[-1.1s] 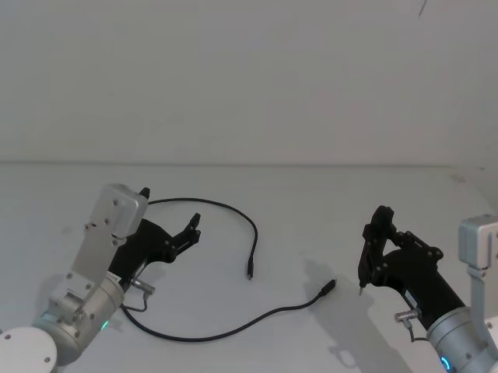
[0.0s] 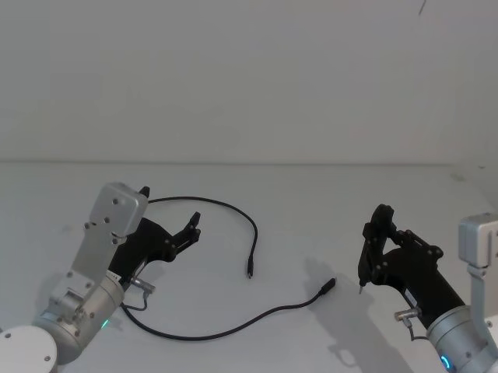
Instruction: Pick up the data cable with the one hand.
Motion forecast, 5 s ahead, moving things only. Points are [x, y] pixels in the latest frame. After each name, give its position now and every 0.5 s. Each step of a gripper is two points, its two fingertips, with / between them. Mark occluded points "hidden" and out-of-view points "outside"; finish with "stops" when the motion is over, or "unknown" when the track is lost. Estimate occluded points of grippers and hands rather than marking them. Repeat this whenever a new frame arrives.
robot's left gripper: [149, 190]/[198, 217] [160, 188]/[207, 217] [174, 195]/[216, 229] [194, 217]/[231, 252] [217, 244]/[251, 281] [233, 258]/[265, 296] [249, 267]/[280, 307] [259, 273]/[289, 315] [259, 281]/[288, 322] [264, 292]/[281, 316] [268, 301]/[272, 308]

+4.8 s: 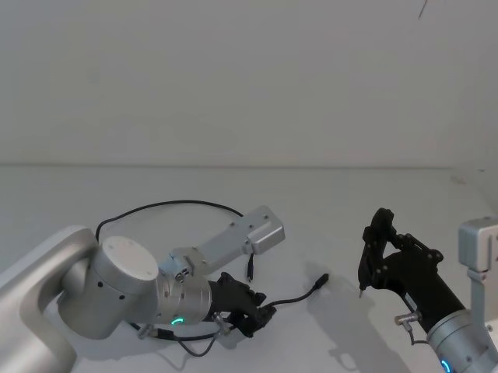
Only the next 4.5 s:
black data cable: [196, 272] [195, 266] [197, 258] [191, 254] [188, 255] stops
black test pen: [373, 246] [373, 242] [377, 218] [395, 182] [402, 176] [384, 185] [368, 192] [357, 194] [352, 195] [353, 196]
robot's left gripper: [267, 298]/[275, 311] [272, 301]/[274, 304] [275, 281]/[277, 284] [259, 272]/[260, 275] [252, 272]/[253, 275] stops
robot's right gripper: [369, 227]/[384, 223] [371, 224]/[386, 220] [376, 198]/[391, 195] [398, 159]/[412, 157] [403, 150]/[419, 148] [384, 159]/[400, 156] [367, 165]/[382, 163] [356, 168]/[370, 165] [352, 170]/[367, 167] [352, 171]/[367, 167]

